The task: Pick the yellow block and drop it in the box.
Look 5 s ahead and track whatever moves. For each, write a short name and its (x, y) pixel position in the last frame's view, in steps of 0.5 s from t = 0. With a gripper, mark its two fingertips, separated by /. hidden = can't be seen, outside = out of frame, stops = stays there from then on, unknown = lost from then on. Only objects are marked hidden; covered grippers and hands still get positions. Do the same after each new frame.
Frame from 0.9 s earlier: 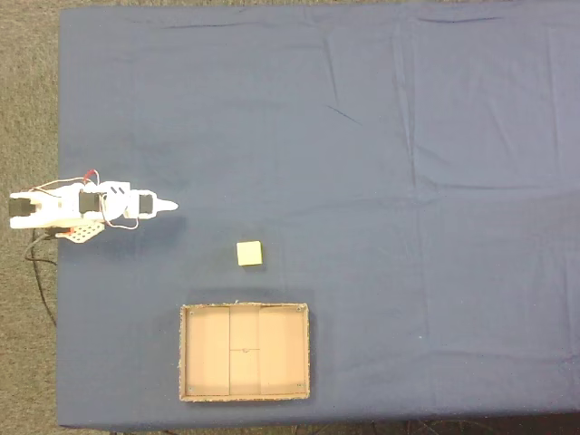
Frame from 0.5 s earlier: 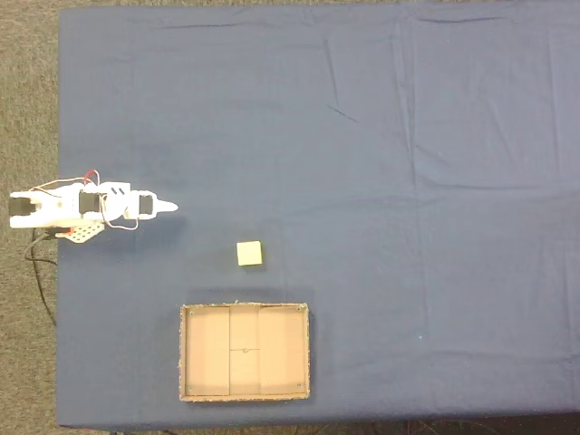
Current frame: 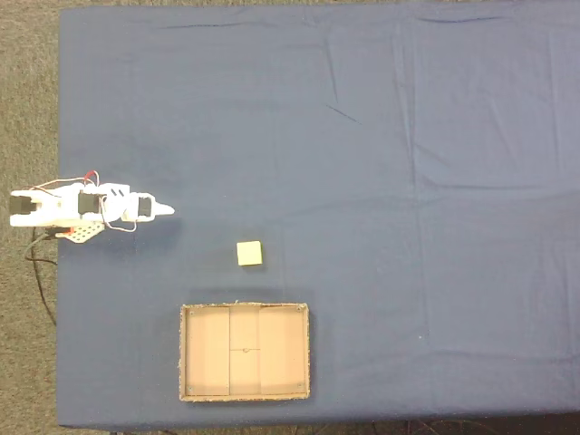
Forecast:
yellow block: (249, 253) (249, 253) (249, 253) (248, 254) (225, 325) (214, 374) (233, 365) (244, 360) stops
gripper: (174, 212)/(174, 212) (216, 263)/(247, 259) (238, 255)/(268, 248) (241, 255)/(258, 251) (200, 308)/(215, 309) (220, 361)/(235, 365) (224, 314)/(228, 315) (184, 202)/(184, 202) (178, 205)/(178, 205) stops

